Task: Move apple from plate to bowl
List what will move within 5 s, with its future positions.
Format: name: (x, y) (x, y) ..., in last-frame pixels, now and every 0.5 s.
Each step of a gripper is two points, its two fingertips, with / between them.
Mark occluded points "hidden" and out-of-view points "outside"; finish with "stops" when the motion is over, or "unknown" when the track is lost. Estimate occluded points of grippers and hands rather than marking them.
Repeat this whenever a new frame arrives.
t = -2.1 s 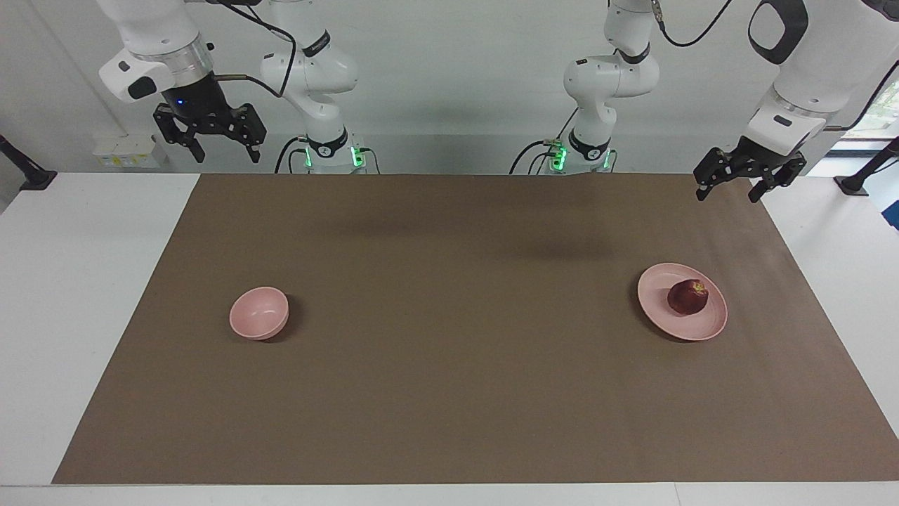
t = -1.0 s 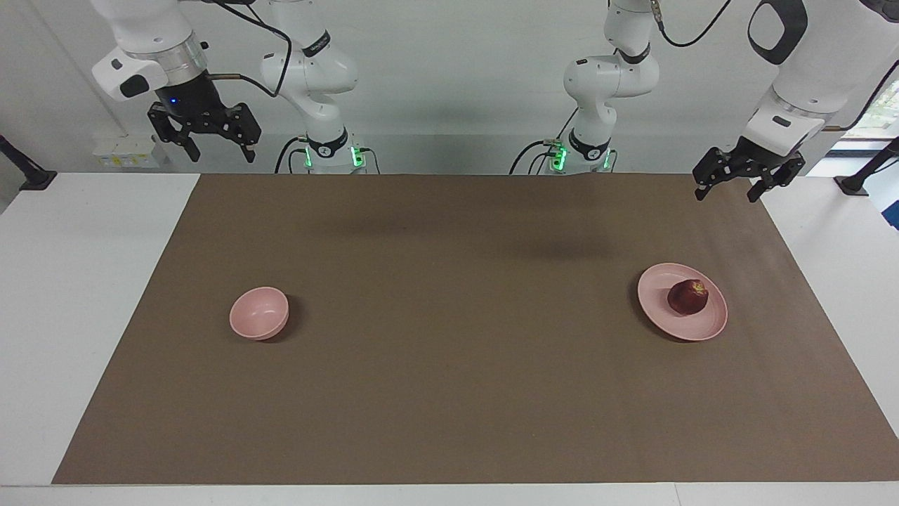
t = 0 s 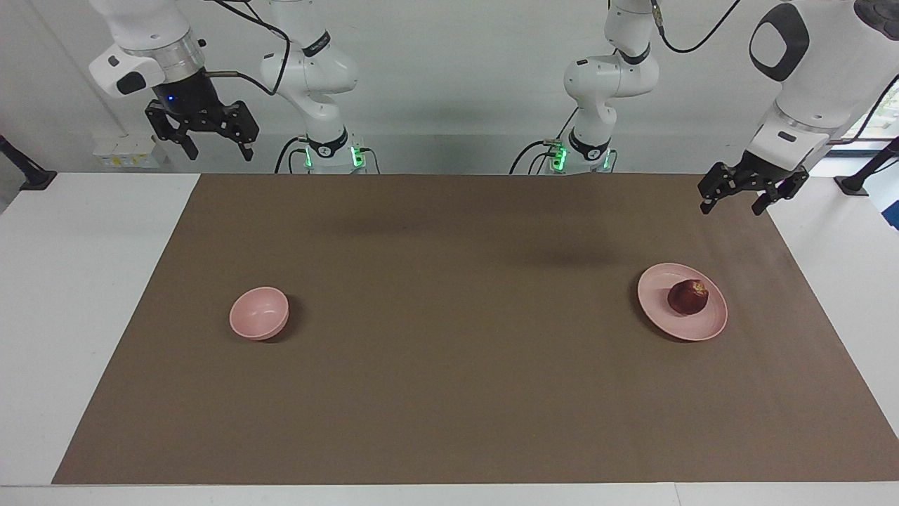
dark red apple: (687, 297) (687, 297) (687, 297) (687, 297) (687, 297) (688, 293) (694, 293) (643, 293) (604, 282) (565, 257) (495, 221)
robot's left gripper: (707, 210)/(755, 211) (708, 244)/(752, 243) (701, 260)/(743, 258) (677, 289)/(716, 288) (669, 300)/(706, 299) (669, 295)/(698, 291) (677, 295)/(708, 293) (631, 295)/(662, 292) (581, 287)/(608, 282) (550, 258)/(574, 253) (483, 228)/(499, 214)
robot's right gripper: (196, 155)/(247, 156) (201, 159)/(252, 160) (202, 163)/(253, 164) (204, 164)/(255, 165) (205, 164)/(256, 165) (206, 165)/(256, 166) (214, 169)/(263, 168) (246, 186)/(291, 176) (292, 206)/(329, 187) (338, 198)/(368, 172) (389, 203)/(406, 172)

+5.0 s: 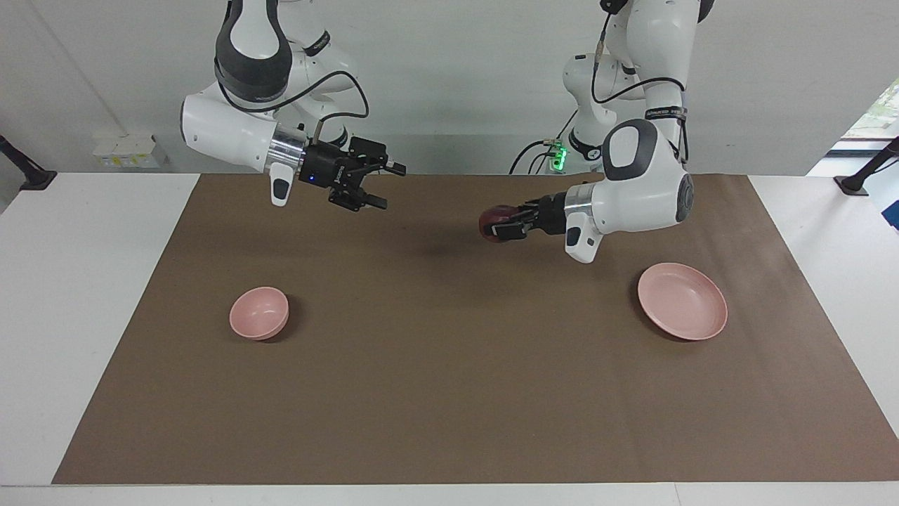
dark red apple: (499, 224) (455, 192) (420, 173) (396, 166) (391, 166) (388, 165) (388, 168) (374, 182) (330, 216) (298, 244) (266, 280)
robot's left gripper: (488, 231)/(505, 218) (444, 201)/(456, 181) (407, 181)/(416, 155) (386, 178)/(391, 150) (383, 178)/(387, 150) (380, 178)/(384, 150) (381, 179)/(385, 151) (394, 189)/(397, 154) (461, 228)/(469, 199) (516, 250)/(537, 236) (575, 267)/(612, 269)
robot's right gripper: (385, 204)/(403, 173) (403, 199)/(413, 168) (403, 195)/(412, 164) (396, 189)/(403, 158) (387, 183)/(392, 152) (387, 180)/(394, 150) (390, 176)/(396, 154) (372, 189)/(382, 171) (323, 219)/(341, 209) (286, 247)/(311, 241) (250, 280)/(283, 277)

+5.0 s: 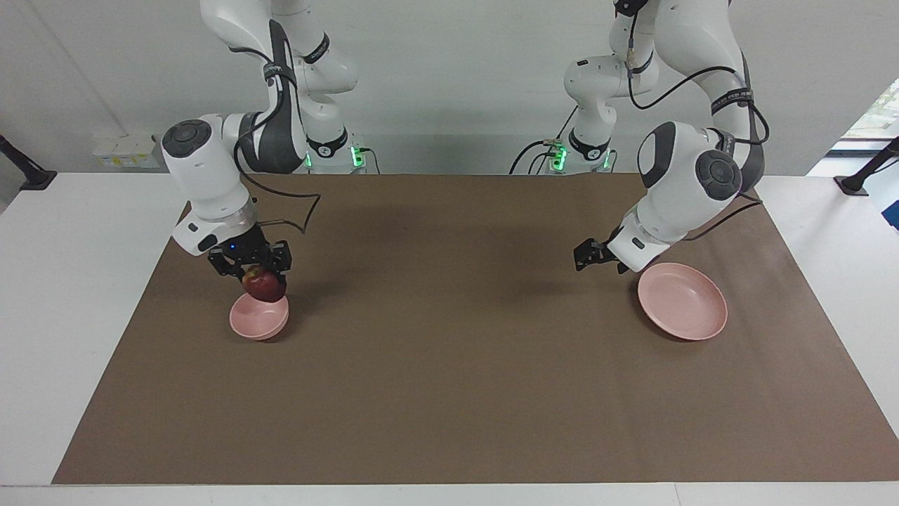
dark red apple: (264, 282) (254, 299) (253, 307) (257, 310) stops
robot's left gripper: (579, 268)/(617, 270) (613, 254)/(659, 259) (637, 210)/(686, 214) (652, 199)/(701, 202) (656, 196)/(705, 198) (683, 192)/(732, 191) (693, 184)/(741, 183) stops
robot's right gripper: (248, 282)/(281, 279) (234, 302)/(267, 300) (234, 306)/(267, 304) (240, 308)/(272, 307) (232, 308)/(275, 306) (215, 273)/(262, 271) (215, 222)/(265, 220) (198, 171)/(252, 171) (200, 166)/(253, 166) stops

